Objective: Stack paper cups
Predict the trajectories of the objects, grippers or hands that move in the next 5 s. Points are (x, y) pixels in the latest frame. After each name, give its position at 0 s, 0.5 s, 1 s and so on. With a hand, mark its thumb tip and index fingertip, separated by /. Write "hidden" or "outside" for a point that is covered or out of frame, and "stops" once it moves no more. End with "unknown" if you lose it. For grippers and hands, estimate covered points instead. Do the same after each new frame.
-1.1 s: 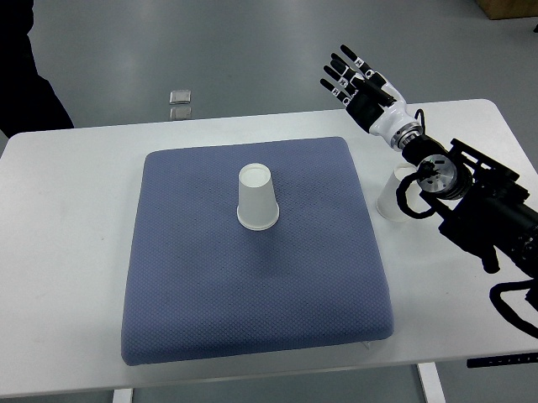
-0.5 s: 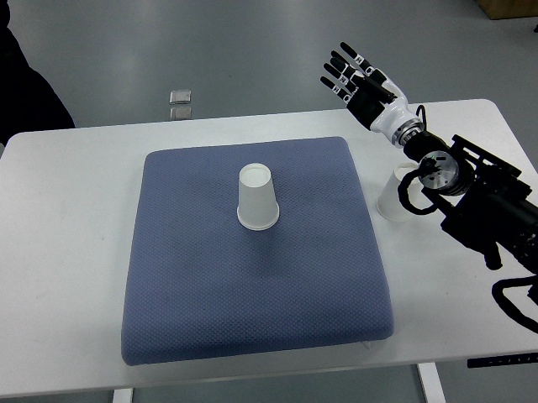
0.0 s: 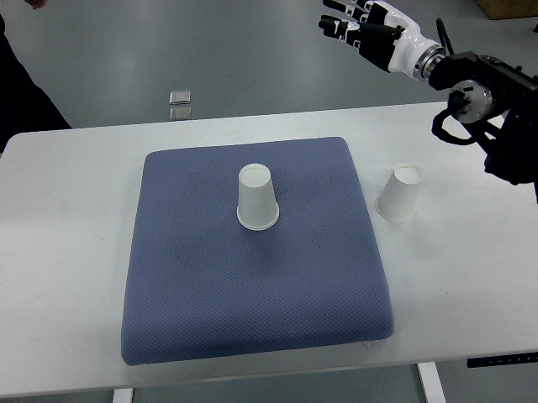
white paper cup: (400, 193) (400, 193) (400, 193) (400, 193) (400, 193) (400, 193) (400, 193) (400, 193) (400, 193) (411, 154) (403, 89)
five-fingered robot hand: (320, 24)/(324, 2) (350, 129)/(318, 88) (384, 132)/(348, 94) (417, 135)/(378, 100) (429, 152)/(390, 119) (415, 181)/(381, 149) (415, 194)/(383, 161) (419, 196)/(390, 165) (419, 192)/(394, 166) (431, 149)/(407, 122) (428, 80)/(397, 49)

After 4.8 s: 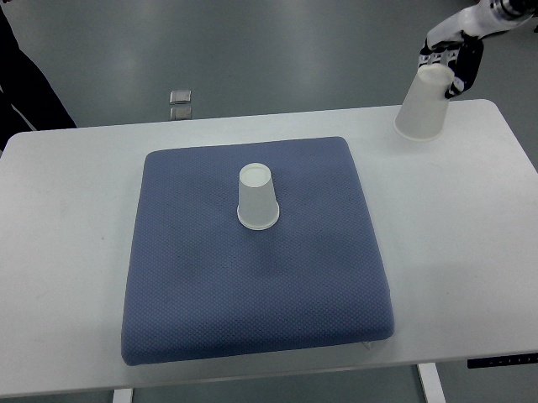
white paper cup: (425, 102) (372, 69) (331, 92) (290, 116) (258, 136) (260, 147) (261, 153) (262, 160) (266, 173) (261, 193) (260, 201)
five-fingered robot hand: (448, 96)/(420, 66) (400, 59)/(364, 25) (356, 82)/(321, 50) (312, 106)/(277, 74) (278, 127)/(244, 96) (280, 139)/(247, 111) (281, 145)/(250, 117) (282, 153)/(253, 125) (286, 166)/(256, 138) (286, 179)/(249, 145) (241, 144)/(203, 97)

